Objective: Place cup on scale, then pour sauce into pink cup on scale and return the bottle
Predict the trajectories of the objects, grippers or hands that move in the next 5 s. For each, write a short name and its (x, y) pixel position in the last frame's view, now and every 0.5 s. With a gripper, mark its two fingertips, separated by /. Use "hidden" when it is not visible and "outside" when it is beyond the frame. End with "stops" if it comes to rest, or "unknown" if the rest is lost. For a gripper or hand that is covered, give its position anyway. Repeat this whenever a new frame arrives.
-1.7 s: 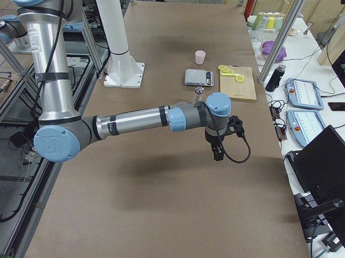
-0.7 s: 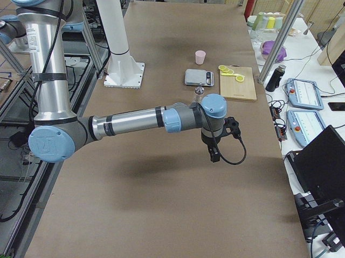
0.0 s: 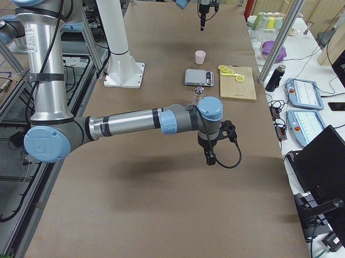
pink cup: (200, 58) (200, 58) (200, 58) (200, 58) (200, 58) (201, 56) (202, 55) (202, 56) (200, 62) (199, 68) (198, 70)
robot's left gripper: (202, 26)/(202, 31) (199, 37)/(199, 43) (200, 46)/(201, 51) (200, 50)/(201, 54) (199, 53)/(200, 57) (199, 55)/(199, 56) (201, 53)/(201, 53) (203, 50)/(203, 51) (199, 59)/(200, 59) (197, 66)/(197, 66) (195, 70)/(195, 70)

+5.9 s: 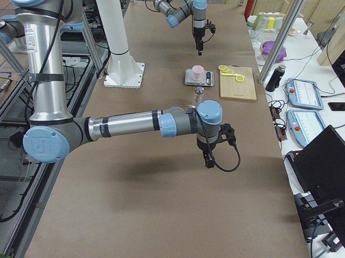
robot's left gripper: (197, 52)/(199, 58) (205, 35)/(205, 40) (209, 27)/(209, 32) (210, 25)/(210, 29) stops
robot's right gripper: (202, 148)/(208, 165) (201, 136)/(207, 152) (196, 119)/(203, 133) (190, 108)/(196, 121) (185, 102)/(190, 114) (182, 98)/(187, 108) (182, 92)/(187, 102) (183, 91)/(189, 100) (184, 95)/(189, 103) (185, 96)/(191, 105) (186, 97)/(192, 105)

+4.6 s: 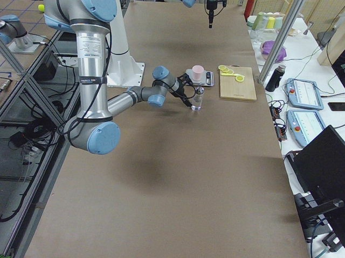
robot's right gripper: (185, 97)/(191, 106) (187, 96)/(193, 105) (189, 95)/(195, 103) (191, 94)/(197, 102) (191, 96)/(198, 104) (193, 95)/(200, 104) (195, 95)/(202, 103) (194, 94)/(200, 102) (192, 95)/(198, 104) (193, 94)/(199, 102) (195, 94)/(201, 103)

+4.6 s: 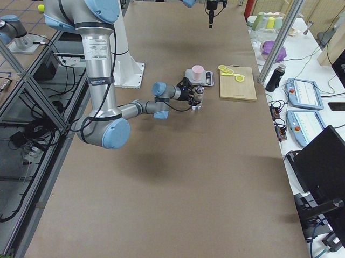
clear glass sauce bottle: (197, 99) (197, 99) (197, 99) (197, 99) (198, 99) (198, 98) (200, 97) (203, 94) (204, 89) (204, 83) (204, 82)
robot's left gripper: (210, 25)/(210, 30) (210, 25)/(210, 30) (210, 25)/(210, 30) (210, 25)/(210, 30) (210, 25)/(210, 30) (210, 25)/(210, 30) (211, 25)/(210, 30) (212, 22)/(211, 27) (215, 14)/(212, 19) (213, 6)/(209, 11) (209, 3)/(205, 7)
robot's right gripper: (193, 94)/(199, 102) (195, 94)/(201, 103) (196, 95)/(202, 103) (197, 95)/(202, 102) (197, 96)/(202, 103) (198, 96)/(202, 103) (201, 94)/(205, 100) (203, 94)/(208, 99) (203, 89)/(209, 92) (203, 87)/(209, 87) (202, 84)/(208, 82)

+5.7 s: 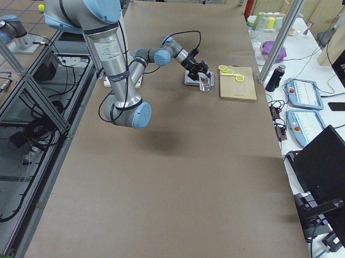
clear glass sauce bottle: (204, 80) (205, 79) (206, 79) (207, 78) (207, 77) (208, 76) (208, 74) (207, 73) (204, 73) (202, 74) (201, 77)
robot's right gripper: (204, 83)/(210, 78) (205, 82)/(212, 77) (206, 82)/(212, 76) (207, 82)/(213, 75) (207, 81)/(214, 74) (208, 80)/(214, 73) (208, 79)/(215, 72) (207, 78)/(214, 70) (203, 76)/(210, 71) (201, 77)/(207, 76) (201, 76)/(205, 80)

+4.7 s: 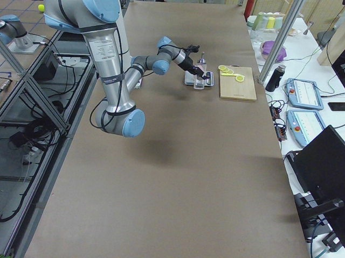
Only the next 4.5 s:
clear glass sauce bottle: (201, 74) (201, 79) (200, 86) (199, 94) (197, 99) (195, 99) stops
robot's right gripper: (200, 78)/(205, 79) (201, 80)/(205, 85) (200, 87)/(204, 94) (200, 96)/(203, 103) (197, 98)/(201, 105) (195, 98)/(199, 104) stops

